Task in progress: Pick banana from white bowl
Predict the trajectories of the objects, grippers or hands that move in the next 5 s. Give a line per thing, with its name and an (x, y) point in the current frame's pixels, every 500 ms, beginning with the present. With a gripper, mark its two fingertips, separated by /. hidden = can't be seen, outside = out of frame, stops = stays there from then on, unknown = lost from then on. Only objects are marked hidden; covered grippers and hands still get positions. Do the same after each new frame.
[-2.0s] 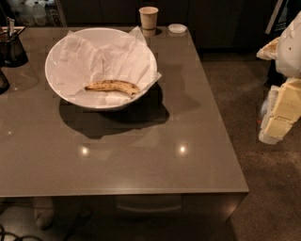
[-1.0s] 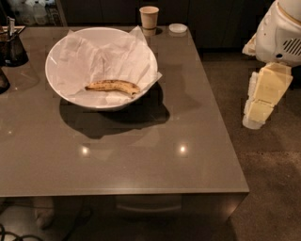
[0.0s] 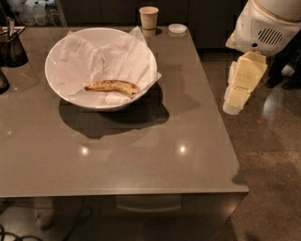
robot gripper: (230, 112)/(229, 94) (213, 101)/(210, 86) (195, 92)/(193, 78) (181, 85)/(180, 72) (170, 80)/(169, 67) (158, 76)/(158, 63) (134, 73)/(135, 60) (119, 72)/(121, 58) (111, 74)/(115, 60) (114, 82)/(120, 67) (119, 91)/(126, 74)

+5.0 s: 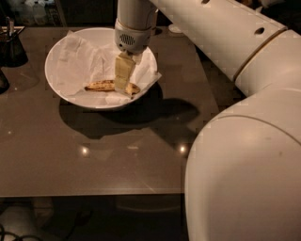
spotted ripe banana: (113, 87) (113, 87) (113, 87) (113, 87) (113, 87) (113, 87) (113, 87) (116, 86) (121, 85) (123, 83) (121, 78)
robot gripper: (119, 91)/(126, 74) (121, 92)/(126, 76) (122, 91)/(126, 76) (122, 92)/(125, 78) (122, 93)/(125, 79) (123, 94)/(126, 81) (123, 96)/(126, 82) (126, 92)/(128, 82) (129, 90)/(131, 80) (130, 86)/(132, 77) (126, 80)/(128, 71)

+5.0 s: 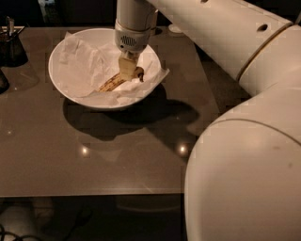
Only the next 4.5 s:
spotted ripe banana: (121, 78) (120, 78) (115, 77) (109, 76) (103, 75) (95, 78) (85, 80) (82, 83) (70, 88) (63, 91)
robot gripper: (126, 80)/(128, 71) (125, 80)/(128, 71) (122, 79)/(125, 70) (118, 77)/(121, 68) (115, 75)/(118, 66) (106, 77)/(110, 68) (96, 79)/(100, 69) (92, 81)/(97, 71) (80, 86)/(85, 76) (72, 90)/(78, 79)

